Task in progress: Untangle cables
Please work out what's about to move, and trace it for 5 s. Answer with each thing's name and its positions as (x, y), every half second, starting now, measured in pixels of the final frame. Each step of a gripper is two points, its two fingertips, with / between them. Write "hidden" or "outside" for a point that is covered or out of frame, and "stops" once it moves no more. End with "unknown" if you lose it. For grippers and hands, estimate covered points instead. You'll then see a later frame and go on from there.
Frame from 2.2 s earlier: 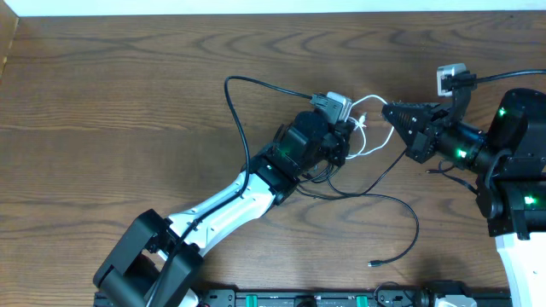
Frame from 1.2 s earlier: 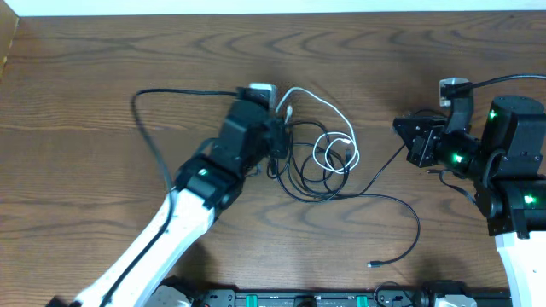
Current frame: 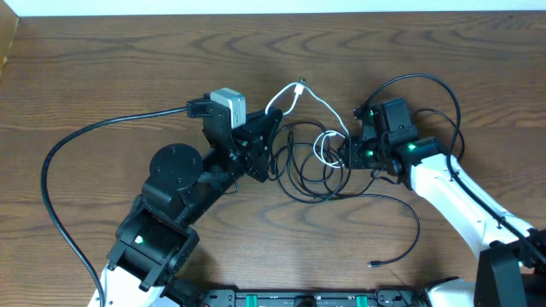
white cable: (316, 124) (317, 121) (323, 116) (322, 124) (339, 128) (369, 118) (388, 118) (458, 128) (382, 149) (419, 147) (431, 135)
long black cable: (331, 182) (331, 184) (331, 189) (331, 190) stops
robot's left gripper: (279, 110)/(280, 111) (263, 118)/(265, 119) (276, 119)/(278, 120) (279, 122)/(281, 122) (279, 122)/(281, 122) (279, 122)/(281, 122) (279, 123)/(281, 123) (275, 133)/(295, 132) (279, 135)/(285, 135) (267, 134)/(290, 133) (259, 134)/(297, 132)
robot's right gripper: (339, 150)/(351, 150) (340, 141)/(340, 141) (353, 135)/(353, 135) (341, 165)/(341, 165) (400, 147)/(400, 147) (453, 132)/(453, 132) (494, 110)/(494, 110) (514, 76)/(514, 76) (408, 110)/(408, 110) (482, 94)/(482, 94) (464, 114)/(464, 114)

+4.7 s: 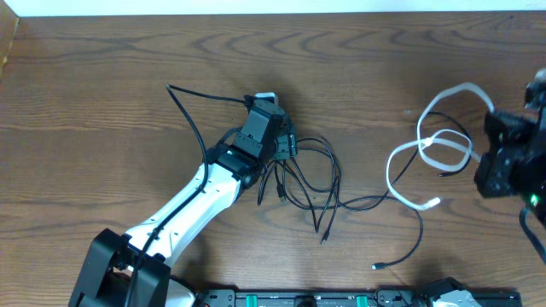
white cable: (442, 143) (423, 129) (473, 90) (509, 104) (521, 121) (522, 126) (516, 119) (519, 114) stops
short black cable: (381, 166) (381, 166) (381, 166) (381, 166) (381, 166) (381, 166) (381, 166) (381, 166) (331, 143) (330, 145) (330, 148)
robot's left gripper: (264, 134)/(292, 133) (259, 134)/(297, 132) (259, 134)/(297, 132) (259, 134)/(297, 132) (259, 134)/(297, 132) (259, 134)/(298, 132) (259, 134)/(298, 132) (259, 134)/(298, 132) (259, 134)/(298, 132) (259, 133)/(298, 131) (235, 136)/(278, 135)
robot's right gripper: (488, 113)/(488, 113) (471, 88)/(471, 88) (544, 31)/(544, 31) outside outside outside (491, 91)/(517, 109) (393, 140)/(421, 151) (349, 110)/(349, 110) (339, 143)/(346, 142) (358, 133)/(358, 133)

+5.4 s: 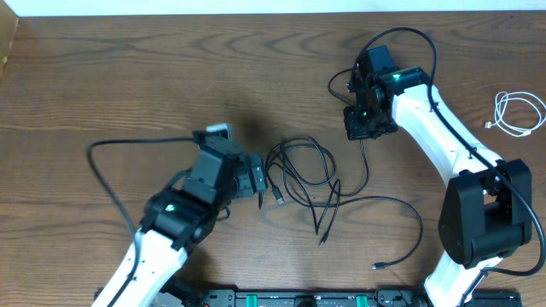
short black cable: (329, 149) (329, 149) (329, 148) (342, 137) (356, 123) (346, 121) (338, 119) (338, 119) (338, 119) (365, 101) (396, 87)
long black cable: (331, 192) (331, 192) (327, 189) (293, 181) (252, 173) (250, 175) (249, 177) (249, 177) (249, 177) (271, 153) (295, 166)
robot's left gripper: (221, 173)/(261, 165) (243, 194)/(276, 189) (248, 183)/(250, 183) (136, 129)/(137, 128) (123, 132)/(125, 130) (135, 123)/(136, 121) (134, 128)/(135, 127) (134, 129)/(135, 128) (140, 129)/(141, 127) (121, 134)/(123, 133) (77, 164)/(78, 162)
robot's right gripper: (355, 132)/(355, 132) (355, 132)/(355, 132) (354, 132)/(355, 132) (389, 117)/(389, 117) (423, 110)/(423, 110) (346, 127)/(362, 127) (271, 145)/(282, 142) (246, 161)/(258, 159) (252, 150)/(252, 150) (351, 102)/(351, 102) (422, 103)/(422, 103)

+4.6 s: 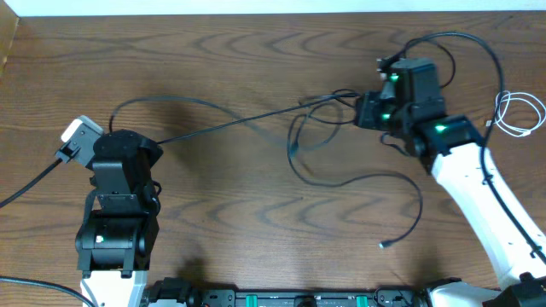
short black cable: (375, 96) (401, 85) (393, 85) (385, 85) (385, 90) (387, 102) (380, 107) (375, 111) (375, 110) (363, 103) (356, 113)
long black cable: (278, 148) (299, 171) (301, 167) (303, 161) (303, 157) (303, 172) (305, 178) (307, 183) (307, 183) (307, 183) (307, 171)
robot's left gripper: (116, 136)/(117, 134) (85, 161)/(86, 160) (170, 131)/(171, 130) (170, 146)/(193, 124) (173, 147)/(200, 121) (186, 134)/(187, 133) (186, 132)/(187, 131) (184, 133)/(185, 131) (183, 133)/(185, 131) (183, 133)/(185, 132) (174, 140)/(176, 139)
robot's right gripper: (365, 103)/(365, 103) (418, 100)/(418, 100) (388, 99)/(388, 99) (382, 73)/(382, 73) (386, 81)/(386, 81) (389, 137)/(389, 137) (345, 149)/(363, 150) (345, 106)/(373, 104) (322, 126)/(343, 124) (314, 107)/(314, 107) (419, 3)/(419, 3)

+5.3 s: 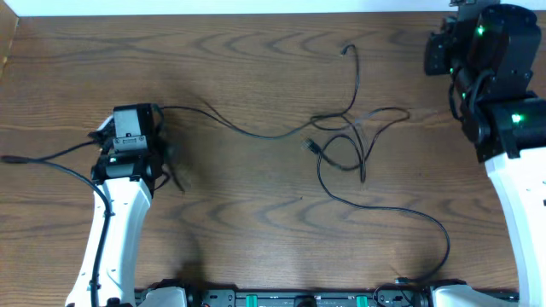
short black cable: (352, 119) (328, 130) (328, 130) (327, 130) (352, 112) (401, 83) (428, 75) (444, 75) (420, 66) (410, 71) (412, 73)
robot's left gripper: (144, 155)/(146, 154) (162, 134)/(163, 133) (167, 135)/(168, 134) (167, 135)/(168, 134) (167, 139)/(168, 137) (155, 149)/(156, 148) (156, 156)/(157, 154) (156, 156)/(157, 155) (156, 157)/(158, 156) (156, 159)/(157, 157) (169, 147)/(171, 146)
robot's right gripper: (448, 23)/(448, 23) (378, 85)/(414, 81) (329, 138)/(355, 126) (315, 155)/(315, 155) (342, 72)/(342, 72) (452, 30)/(452, 30) outside outside (460, 4)/(460, 4) (433, 32)/(449, 35) (452, 17)/(498, 32)

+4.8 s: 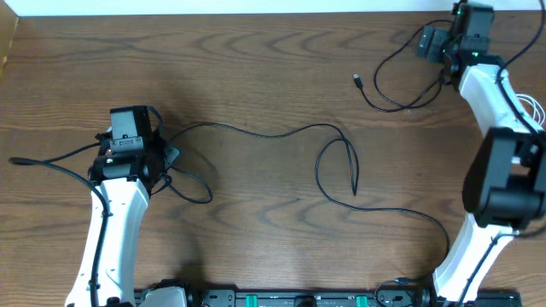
short black cable: (408, 73) (417, 73) (425, 73) stops
long black cable: (305, 172) (309, 172) (312, 172) (312, 172) (312, 172) (312, 172) (312, 172) (312, 165) (314, 163) (317, 165) (320, 166)
robot's left gripper: (157, 158)/(158, 157) (216, 143)/(217, 143) (257, 153)/(266, 154) (199, 166)/(223, 157) (180, 182)/(204, 160) (198, 169)/(219, 148) (196, 171)/(217, 149) (234, 142)/(235, 141) (265, 128)/(266, 127) (277, 133)/(278, 132) (280, 135)/(280, 133)
robot's right gripper: (429, 35)/(469, 44) (478, 49)/(523, 81) (386, 131)/(427, 147) (318, 186)/(348, 185) (298, 183)/(335, 176) (296, 160)/(317, 160) (308, 159)/(308, 159) (302, 162)/(302, 162) (290, 158)/(290, 158) (292, 153)/(292, 153) (285, 160)/(291, 156)

